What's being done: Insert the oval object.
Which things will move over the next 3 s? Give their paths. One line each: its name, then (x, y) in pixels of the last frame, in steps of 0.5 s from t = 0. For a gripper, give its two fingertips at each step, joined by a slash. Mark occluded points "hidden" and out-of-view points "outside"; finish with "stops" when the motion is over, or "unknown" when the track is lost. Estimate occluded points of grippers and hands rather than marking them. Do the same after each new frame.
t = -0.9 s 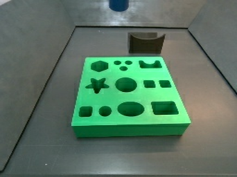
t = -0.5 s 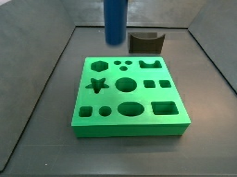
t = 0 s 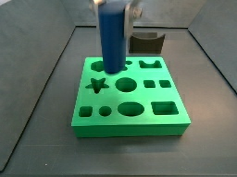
blue oval peg: (113, 38) (118, 59) (123, 79) (123, 90) (125, 91) (128, 95) (132, 101)
gripper: (125, 35)/(104, 31) (121, 63)/(105, 54) (126, 86)/(115, 75) (128, 95)/(122, 82) (128, 94)/(127, 81) (131, 94)/(131, 80) (137, 98)/(138, 84)

